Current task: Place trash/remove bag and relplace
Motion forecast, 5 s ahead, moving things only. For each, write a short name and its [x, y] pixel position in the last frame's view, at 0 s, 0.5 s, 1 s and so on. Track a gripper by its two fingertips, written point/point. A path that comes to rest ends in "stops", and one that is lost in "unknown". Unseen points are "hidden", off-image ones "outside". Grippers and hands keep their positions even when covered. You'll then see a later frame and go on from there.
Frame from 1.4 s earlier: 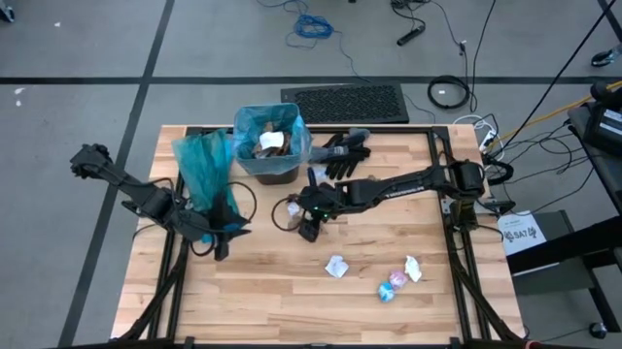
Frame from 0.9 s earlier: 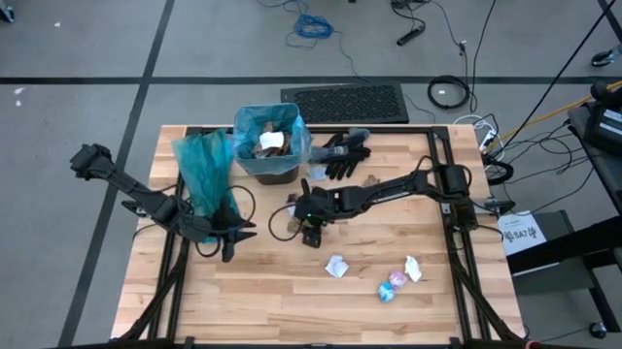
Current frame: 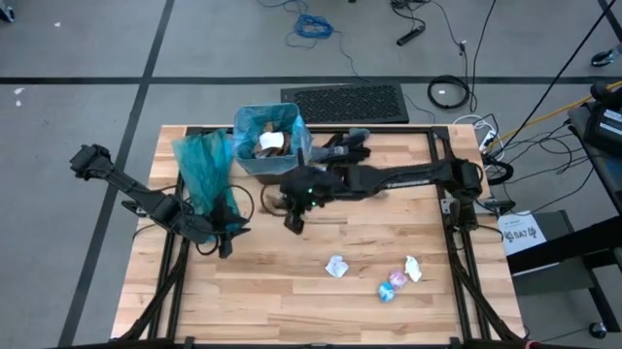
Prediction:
crumpled brown paper: [278, 204] [275, 179] [271, 154] [270, 140] [271, 141] [272, 142] [273, 141] stops
robot's right gripper: [278, 205]/[278, 204] [271, 132]/[271, 132] [271, 123]/[274, 121] [270, 123]/[277, 117] [308, 145]/[312, 139] [310, 196]/[315, 188] [296, 210]/[303, 198] [290, 204]/[298, 192] [298, 204]/[301, 199] [298, 205]/[298, 205] [272, 141]/[272, 141]

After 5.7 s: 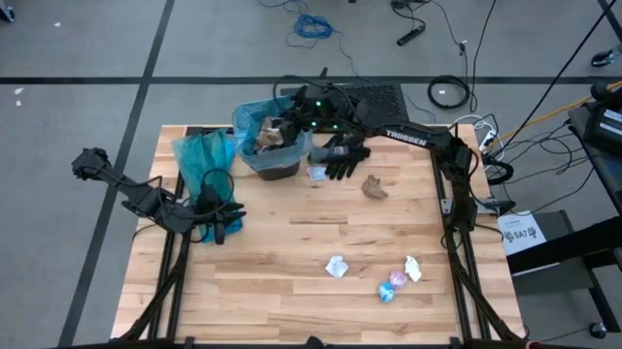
robot's left gripper: [246, 208]/[248, 214] [246, 207]/[248, 213] [247, 203]/[249, 209] [247, 187]/[250, 192] [243, 157]/[247, 163] [254, 159]/[257, 166] [253, 171]/[255, 178] [248, 187]/[250, 194] [248, 187]/[250, 194] [247, 195]/[248, 201] [247, 195]/[248, 201]
robot's right gripper: [275, 120]/[281, 115] [275, 112]/[281, 106] [276, 119]/[281, 114] [280, 114]/[287, 110] [279, 116]/[285, 112] [281, 123]/[286, 120] [348, 147]/[355, 142] [373, 199]/[380, 193] [385, 270]/[393, 266] [380, 297]/[392, 293] [378, 297]/[395, 289]

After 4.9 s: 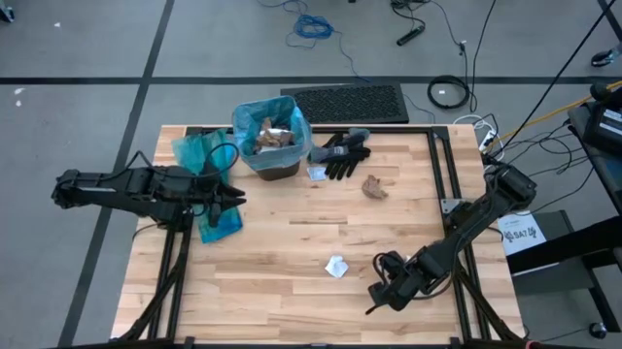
blue and white paper ball: hidden hidden [345, 268] [319, 163] [280, 114] [275, 113] [284, 135] [290, 143] stops
robot's left gripper: [247, 195]/[248, 201] [246, 196]/[247, 202] [246, 196]/[247, 202] [244, 183]/[247, 188] [241, 172]/[245, 176] [241, 171]/[245, 174] [241, 171]/[246, 174] [242, 169]/[246, 172] [242, 170]/[246, 174] [243, 178]/[247, 182] [243, 185]/[246, 190]
robot's right gripper: [379, 296]/[396, 289] [379, 295]/[390, 289] [358, 264]/[360, 263] [315, 170]/[315, 170] [275, 117]/[276, 115] [266, 125]/[271, 117] [278, 125]/[283, 115] [274, 126]/[279, 115] [333, 146]/[341, 136] [361, 186]/[373, 176] [380, 231]/[394, 224]

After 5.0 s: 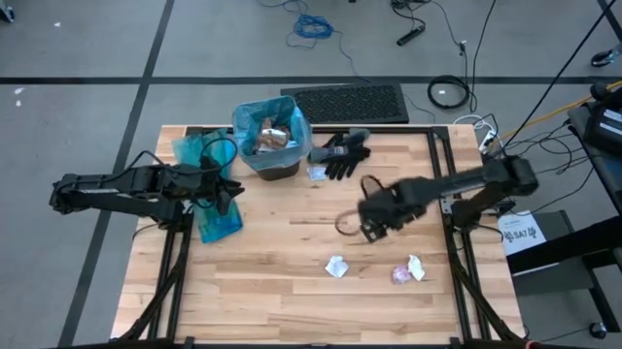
crumpled white paper: [416, 268] [416, 268] [416, 269] [393, 265] [364, 218] hidden [275, 128] [266, 128] stops
pink paper ball: [401, 274] [401, 274] [401, 274] [383, 276] [376, 275] stops
robot's left gripper: [243, 185]/[246, 190] [243, 187]/[246, 191] [243, 188]/[246, 192] [243, 187]/[246, 192] [244, 183]/[248, 188] [248, 183]/[252, 188] [246, 179]/[251, 183] [247, 180]/[251, 184] [246, 180]/[251, 184] [249, 189]/[252, 194] [247, 198]/[250, 203]
robot's right gripper: [380, 231]/[394, 224] [406, 259]/[423, 258] [411, 263]/[422, 263] [394, 264]/[394, 264] [362, 220]/[362, 220] [325, 154]/[325, 154] [279, 125]/[279, 125] [272, 129]/[277, 125] [299, 115]/[306, 109] [338, 173]/[346, 165] [338, 250]/[346, 241]

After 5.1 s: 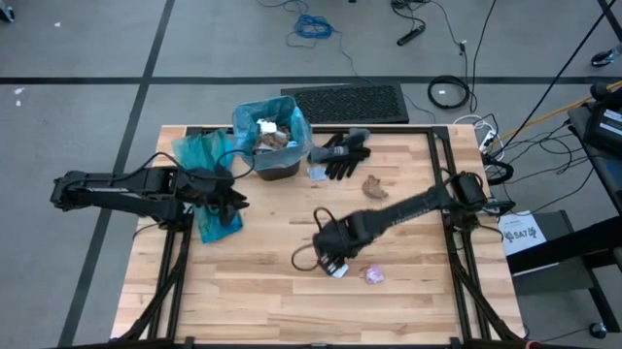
crumpled bluish-white paper: [336, 267] [328, 247] [319, 228] [301, 174] [282, 138] [278, 131] [281, 136] stops
pink paper ball: [374, 274] [374, 274] [374, 274] [374, 274] [374, 274] [374, 274] [374, 274] [374, 274] [374, 274] [374, 274] [360, 246]
robot's left gripper: [246, 199]/[249, 205] [246, 201]/[248, 206] [246, 201]/[249, 206] [248, 200]/[250, 205] [249, 199]/[252, 205] [252, 197]/[254, 203] [255, 199]/[258, 205] [255, 200]/[258, 205] [255, 203]/[257, 208] [255, 206]/[257, 211] [255, 209]/[256, 215]
robot's right gripper: [336, 258]/[346, 251] [341, 265]/[349, 260] [328, 242]/[328, 241] [307, 177]/[307, 177] [287, 136]/[287, 136] [283, 132]/[284, 130] [283, 131]/[288, 122] [330, 131]/[337, 124] [359, 200]/[367, 195] [374, 258]/[383, 257] [368, 273]/[384, 268]

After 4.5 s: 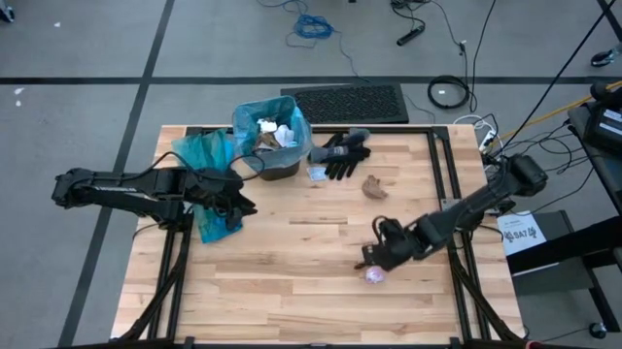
pink paper ball: [374, 274] [360, 246] [346, 218] [329, 182] [298, 129] [281, 124] [270, 123] [268, 128] hidden hidden hidden
robot's right gripper: [374, 258]/[383, 257] [368, 273]/[384, 268] [365, 265]/[366, 264] [327, 179]/[328, 178] [292, 128]/[292, 127] [270, 122]/[273, 117] [288, 101]/[294, 90] [352, 117]/[361, 111] [376, 153]/[386, 148] [370, 183]/[381, 178] [359, 192]/[360, 192]

